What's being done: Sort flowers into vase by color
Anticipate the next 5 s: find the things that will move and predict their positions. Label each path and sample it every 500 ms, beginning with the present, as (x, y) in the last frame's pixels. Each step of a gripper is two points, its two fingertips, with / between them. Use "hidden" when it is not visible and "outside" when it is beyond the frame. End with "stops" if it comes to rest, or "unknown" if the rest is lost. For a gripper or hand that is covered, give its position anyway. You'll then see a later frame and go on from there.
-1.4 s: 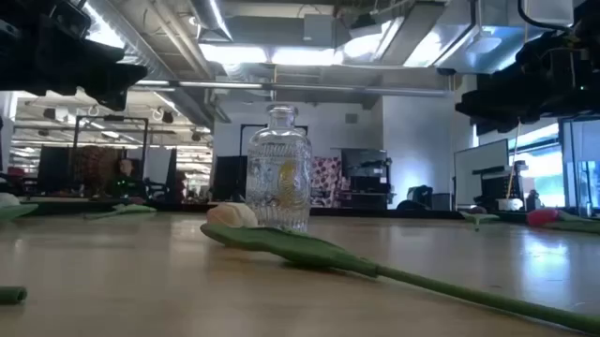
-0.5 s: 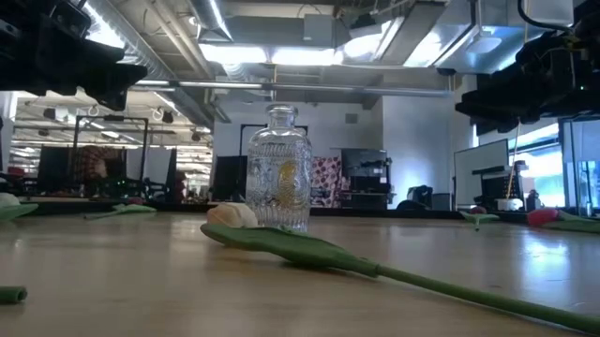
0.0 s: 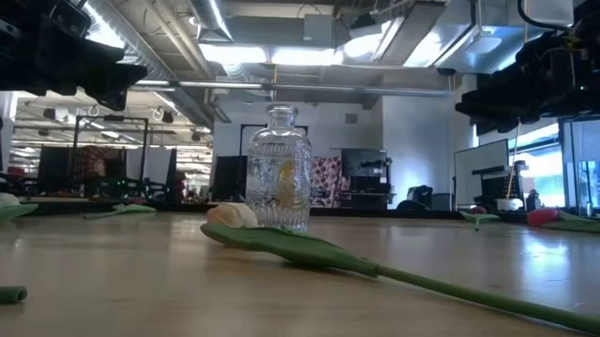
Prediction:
purple tulip: (479, 216) (479, 216) (479, 216) (479, 216) (479, 216) (474, 211) (448, 186) (421, 161) (379, 108) (325, 57) (302, 52)
robot's right gripper: (460, 103)/(455, 112) (460, 103)/(455, 112) (461, 101)/(455, 110) (457, 72)/(452, 89) (426, 139)/(438, 148) (457, 195)/(477, 197) (465, 216)/(488, 219) (468, 214)/(470, 214) (365, 92)/(365, 92) (325, 33)/(325, 34) (300, 27)/(300, 27)

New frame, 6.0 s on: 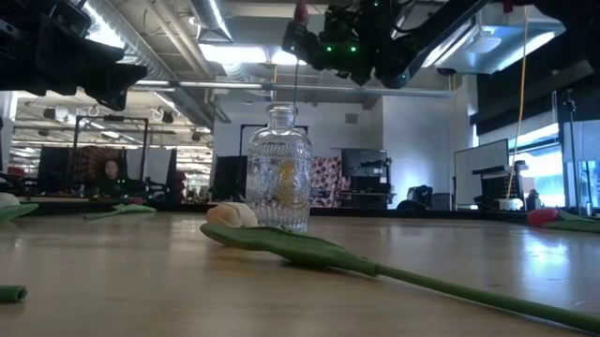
purple tulip: (297, 71) (295, 80) (292, 95) (289, 112) stops
pink tulip: (574, 222) (574, 222) (574, 222) (574, 222) (574, 222) (574, 222) (574, 222) (574, 222) (498, 199) (401, 124) (323, 54)
yellow glass vase: (290, 183) (290, 183) (290, 183) (299, 183) stops
robot's right gripper: (298, 50)/(298, 51) (295, 59)/(296, 60) (289, 75)/(289, 75) (285, 97)/(291, 98) (297, 85)/(313, 88) (427, 136)/(448, 133) (540, 206)/(562, 196) (590, 234)/outside (526, 211)/(527, 211) (333, 42)/(333, 42) (323, 51)/(323, 51)

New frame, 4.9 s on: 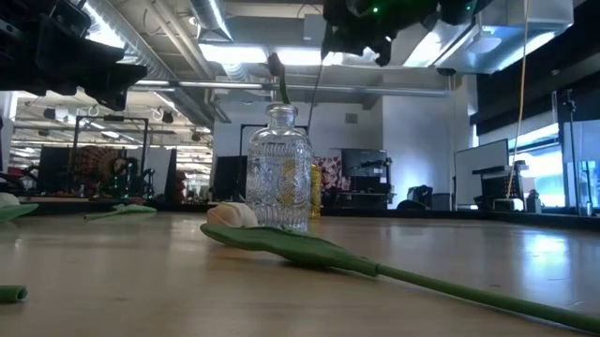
pink tulip: (323, 54) (322, 55) (322, 74) (322, 92) (321, 104) stops
purple tulip: (125, 210) (125, 210) (125, 210) (125, 210) (125, 210) (125, 210) (125, 210) (130, 206) (137, 196) (203, 77) (270, 32)
robot's left gripper: (144, 70)/(121, 55) (144, 70)/(121, 55) (144, 69)/(121, 52) (143, 47)/(120, 26) (172, 94)/(175, 83) (149, 150)/(166, 147) (119, 194)/(139, 196) (112, 214)/(132, 217) (147, 193)/(149, 193) (229, 39)/(229, 39) (286, 15)/(286, 14)
robot's right gripper: (325, 47)/(325, 47) (329, 41)/(329, 41) (322, 56)/(322, 56) (313, 92)/(319, 95) (328, 81)/(346, 87) (350, 37)/(367, 45) (377, 19)/(389, 30) (418, 2)/(419, 23) outside/(465, 12) (462, 12)/(458, 29) (391, 31)/(407, 37)

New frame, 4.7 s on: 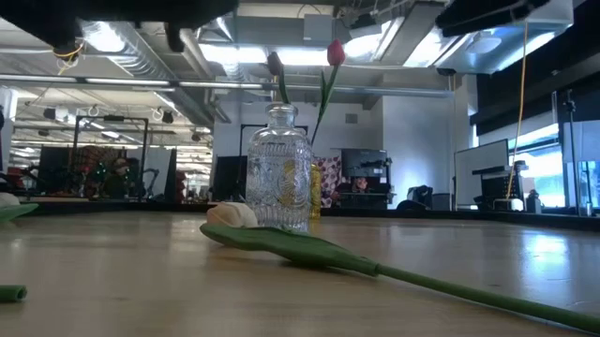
purple tulip: (240, 21) (290, 39) (304, 54) (307, 72) (314, 104) (314, 119) stops
robot's left gripper: (239, 2)/(239, 1) (289, 25)/(290, 25) (303, 53)/(303, 52) (310, 66)/(310, 66) (316, 103)/(321, 101) (300, 84)/(308, 79) (213, 17)/outside outside outside outside outside
robot's right gripper: (435, 25)/(443, 35) (380, 43)/(396, 47) (375, 50)/(392, 52) (374, 48)/(392, 52) (372, 47)/(389, 52) (372, 47)/(387, 54) (374, 40)/(386, 45) (377, 30)/(385, 41) (444, 4)/(433, 26) (456, 4)/(445, 29) (455, 4)/(444, 28)

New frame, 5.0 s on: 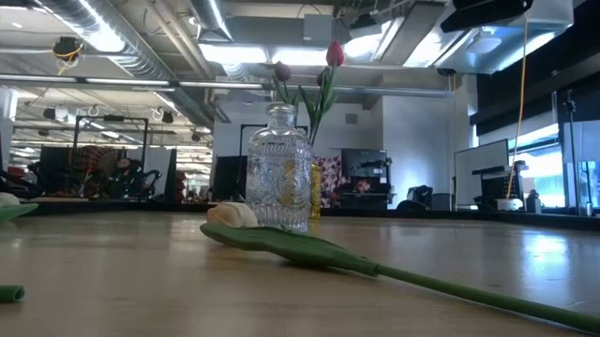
pink tulip: (322, 107) (322, 107) (322, 107) (322, 107) (322, 107) (322, 107) (322, 107) (322, 107) (322, 107) (322, 107) (311, 117)
red tulip: hidden hidden (214, 17) (277, 17) (323, 7) (333, 6) (365, 19) (346, 12) (356, 13) (320, 13) (296, 46)
green flower stem: (12, 294) (26, 286) stops
robot's left gripper: outside outside (227, 24)/(227, 24) (260, 20)/(260, 20) (293, 15)/(293, 15) (303, 10)/(303, 11) (310, 18)/(308, 23) (256, 4)/(254, 8) (195, 48)/(194, 45) (204, 77)/(205, 66) (210, 83)/(214, 76)
robot's right gripper: (455, 4)/(444, 28) outside/(443, 1) outside outside/(411, 14) outside/(333, 39) outside/(322, 19) (320, 7)/(320, 10) (308, 0)/(308, 1) outside outside (288, 19)/(288, 19)

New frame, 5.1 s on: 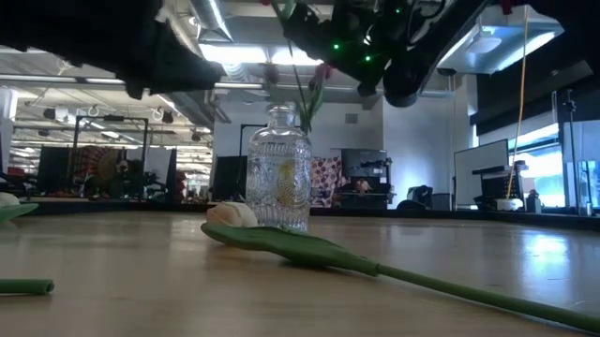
purple tulip: (279, 123) (273, 123) (266, 124) (266, 124) (266, 124) (266, 124) (266, 124) (264, 124) (257, 126) stops
pink tulip: (308, 120) (301, 120) (294, 120) (294, 120) (294, 120) (294, 120) (294, 120) (293, 122) (289, 126) (287, 126) (284, 128)
purple tulip: (302, 130) (294, 132) (286, 134) (286, 134) (286, 134) (286, 134) (286, 134) (284, 134) (280, 134) stops
red tulip: (292, 54) (287, 39) (283, 23) (277, 23) (245, 28) (255, 44) (273, 38) (286, 47) (288, 81) (286, 88) (278, 97)
yellow glass vase: (288, 183) (283, 183) (277, 183) (277, 183) (277, 183) (277, 183) (277, 183) (276, 183) (273, 183) stops
robot's left gripper: (216, 82)/(221, 76) (262, 37)/(265, 28) (282, 32)/(285, 18) (283, 16)/(283, 14) (252, 63)/(252, 63) (261, 97)/(261, 97) (264, 94)/(266, 93) (217, 97)/(220, 96) (210, 116)/(211, 115) (216, 112)/(220, 111) (222, 142)/(225, 141)
robot's right gripper: (287, 24)/(287, 24) outside outside outside outside/(253, 1) (255, 16)/(266, 37) (262, 29)/(264, 31) (297, 37)/(297, 38) (295, 71)/(296, 71) (295, 64)/(295, 65) (283, 82)/(284, 82)

